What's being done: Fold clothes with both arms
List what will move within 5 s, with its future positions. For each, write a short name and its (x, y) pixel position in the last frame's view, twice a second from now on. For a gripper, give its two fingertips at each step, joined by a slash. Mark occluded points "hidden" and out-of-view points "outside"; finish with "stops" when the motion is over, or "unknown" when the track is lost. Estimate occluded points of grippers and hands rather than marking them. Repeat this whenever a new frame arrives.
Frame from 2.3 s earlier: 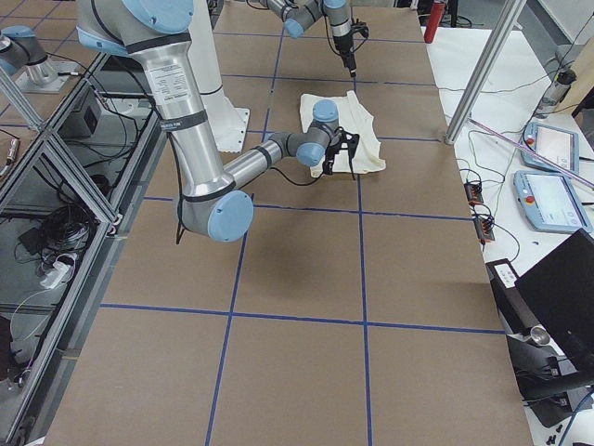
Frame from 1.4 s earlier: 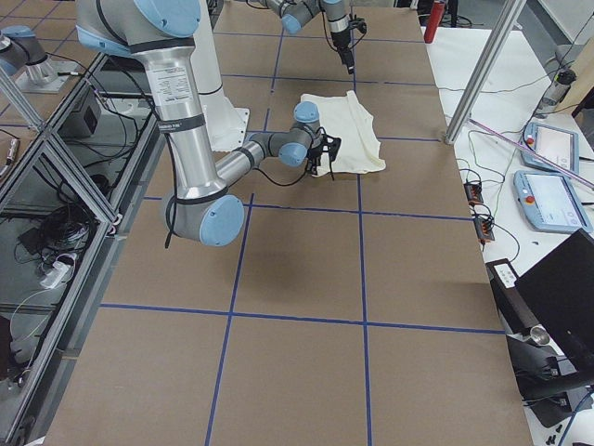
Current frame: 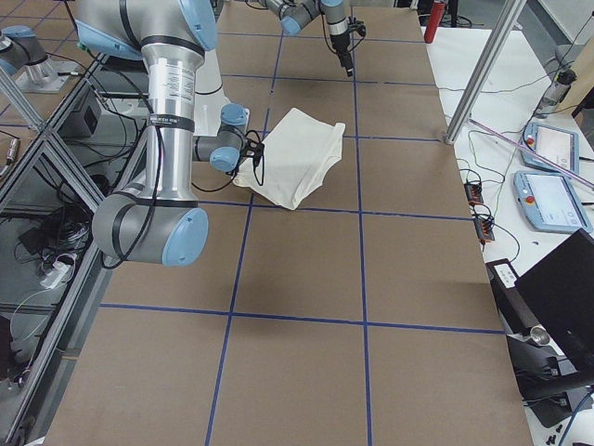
cream cloth garment: (293, 158) (293, 158) (292, 158) (292, 158) (292, 157) (298, 149) (312, 141) (330, 135) (339, 133) stops
robot's left gripper: (343, 68)/(349, 77) (320, 86)/(328, 94) (289, 105)/(297, 112) (285, 110)/(291, 116) (290, 113)/(291, 114) (306, 108)/(306, 109) (343, 101)/(343, 101) (374, 110)/(374, 111) (385, 111)/(386, 112) (388, 97)/(393, 104) (371, 75)/(374, 83)
robot's right gripper: (236, 172)/(235, 175) (259, 148)/(252, 166) (281, 138)/(274, 158) (285, 133)/(277, 153) (285, 133)/(277, 153) (285, 133)/(277, 154) (285, 135)/(278, 155) (286, 139)/(278, 159) (287, 140)/(279, 160) (296, 136)/(289, 156) (306, 130)/(302, 147)

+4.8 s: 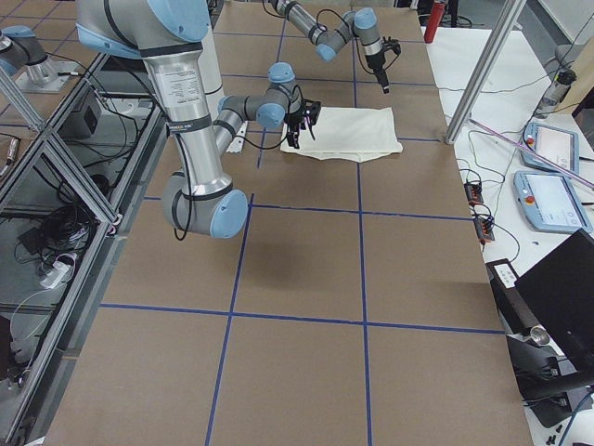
robot's left gripper: (380, 85)/(386, 94) (364, 68)/(367, 76) (362, 66)/(365, 74) (361, 67)/(364, 75) (361, 67)/(364, 75) (360, 68)/(363, 77) (358, 71)/(361, 79) (358, 71)/(360, 79) (357, 70)/(360, 78) (336, 79)/(341, 85) (296, 100)/(307, 105)
robot's right gripper: (303, 131)/(297, 149) (305, 132)/(304, 147) (297, 141)/(298, 154) (293, 146)/(294, 158) (292, 150)/(293, 162) (295, 155)/(296, 167) (298, 163)/(300, 174) (307, 155)/(309, 167) (329, 143)/(332, 155) (329, 134)/(333, 149) (321, 126)/(324, 143)

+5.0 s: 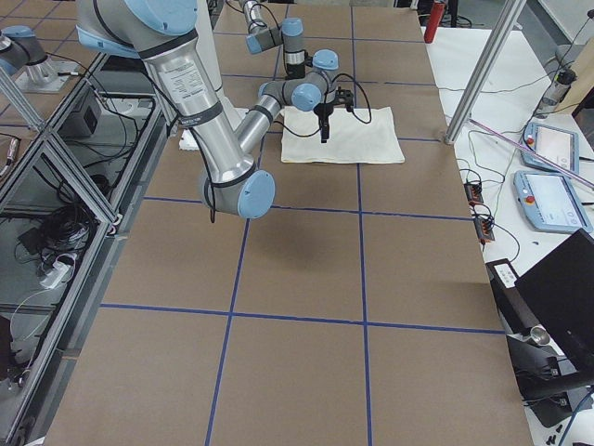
robot's left gripper: (293, 101)/(304, 107) (281, 104)/(293, 111) (279, 106)/(290, 114) (282, 108)/(289, 114) (284, 111)/(287, 113) stops
robot's right gripper: (320, 126)/(323, 142) (320, 125)/(323, 141) (320, 125)/(323, 141) (320, 124)/(323, 141) (321, 124)/(323, 141) (320, 125)/(322, 142) (307, 124)/(303, 140) (293, 128)/(283, 141) (289, 135)/(278, 148) (291, 138)/(280, 151) (292, 140)/(281, 153)

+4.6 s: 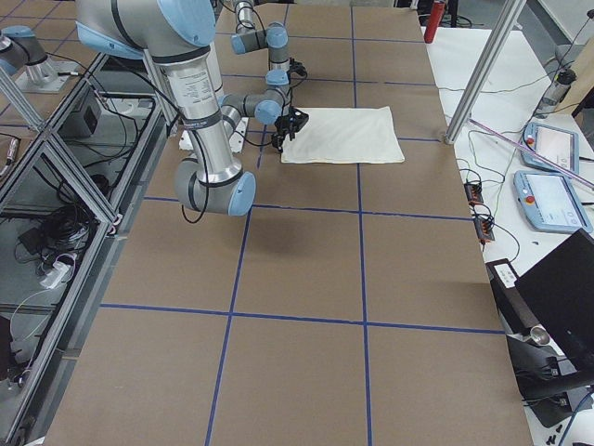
cream cloth garment: (341, 135) (341, 135) (341, 135) (341, 135) (341, 135) (341, 135) (341, 135) (340, 135) (340, 136) (337, 136) (326, 135)
robot's right gripper: (292, 139)/(281, 152) (292, 140)/(281, 153) (288, 145)/(277, 157) (288, 144)/(277, 156) (289, 142)/(277, 154) (289, 142)/(277, 155) (288, 143)/(277, 156) (287, 145)/(279, 154) (286, 147)/(281, 152) (286, 148)/(286, 148) (287, 140)/(286, 140)

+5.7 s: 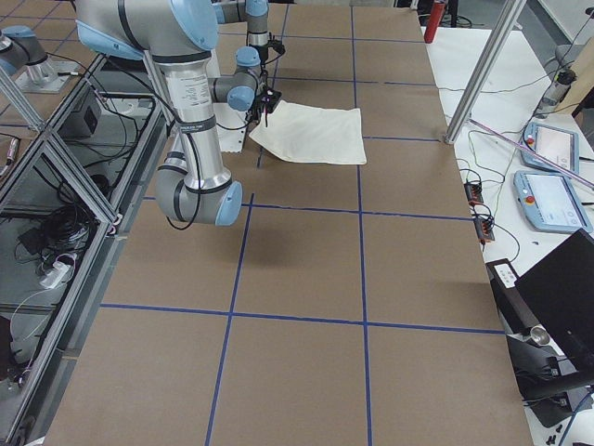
cream cloth garment: (311, 133) (314, 133) (318, 133) (323, 133) (331, 134) (339, 134) (343, 135) stops
robot's left gripper: (261, 91)/(261, 91) (260, 93)/(260, 93) (290, 85)/(290, 85) (318, 93)/(318, 93) (337, 95)/(338, 95) (345, 101)/(345, 101) (352, 100)/(352, 100) (366, 95)/(374, 99) (368, 85)/(377, 92) (341, 93)/(348, 97) (329, 104)/(336, 108)
robot's right gripper: (259, 124)/(259, 125) (268, 123)/(268, 123) (299, 124)/(299, 124) (330, 123)/(330, 123) (346, 133)/(346, 133) (353, 132)/(353, 132) (359, 133)/(359, 134) (373, 128)/(367, 139) (374, 123)/(367, 139) (377, 121)/(370, 137) (381, 123)/(375, 140)

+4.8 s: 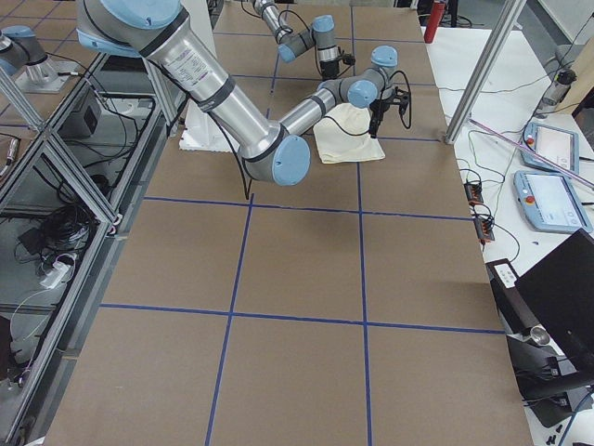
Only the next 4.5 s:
cream cloth garment: (345, 133) (346, 133) (346, 134) (344, 133) (335, 131) (326, 129) stops
robot's left gripper: (331, 101)/(338, 105) (328, 107)/(335, 111) (328, 113)/(335, 116) (320, 117)/(326, 121) (298, 118)/(302, 121) (287, 118)/(290, 121) (281, 120)/(283, 122) (271, 122)/(272, 124) (290, 106)/(291, 108) (309, 77)/(309, 79)
robot's right gripper: (379, 122)/(373, 138) (382, 125)/(376, 142) (382, 126)/(376, 143) (382, 127)/(376, 144) (382, 128)/(376, 145) (382, 129)/(376, 146) (382, 129)/(376, 145) (383, 129)/(376, 146) (379, 133)/(373, 150) (371, 150)/(367, 169)

